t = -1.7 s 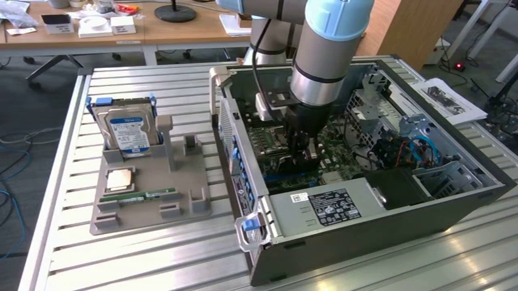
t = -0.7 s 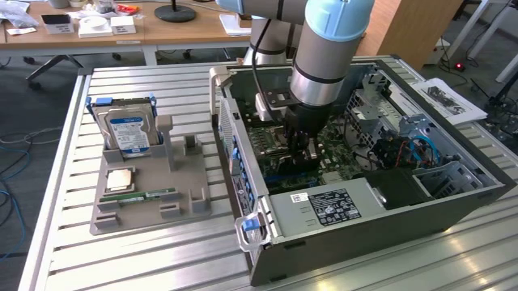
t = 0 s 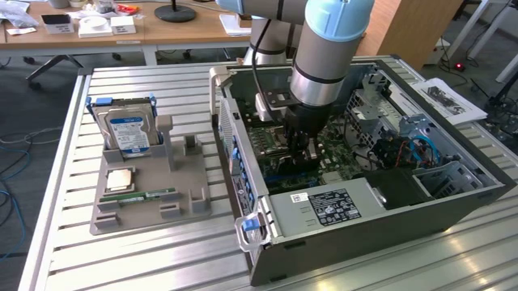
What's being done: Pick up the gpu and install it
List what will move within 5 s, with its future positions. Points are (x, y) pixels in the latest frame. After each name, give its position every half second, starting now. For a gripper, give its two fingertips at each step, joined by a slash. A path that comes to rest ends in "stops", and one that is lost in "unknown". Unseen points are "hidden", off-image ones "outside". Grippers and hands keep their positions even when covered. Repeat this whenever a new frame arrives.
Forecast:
black robot gripper: (295, 163)/(293, 160) (295, 163)/(293, 160) (295, 163)/(293, 160) (294, 164)/(292, 161) (294, 166)/(291, 158) (295, 168)/(290, 154) (296, 167)/(290, 152) (296, 166)/(290, 151) stops

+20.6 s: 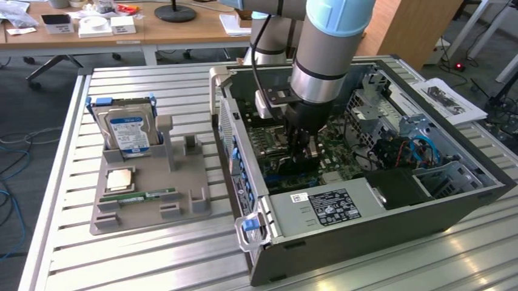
black robot gripper: (295, 162)/(293, 158) (296, 165)/(291, 153) (297, 165)/(290, 149) (298, 161)/(291, 145) (300, 156)/(292, 140) (302, 153)/(293, 136) (303, 149)/(293, 133) (304, 146)/(294, 129) stops

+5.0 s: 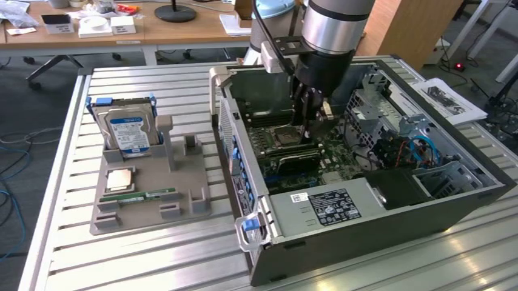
black robot gripper: (304, 142)/(295, 125) (302, 140)/(295, 128) (301, 139)/(296, 130) (300, 138)/(296, 131) (299, 137)/(296, 132) (298, 136)/(296, 133) (298, 137)/(296, 134) (298, 141)/(296, 137) stops

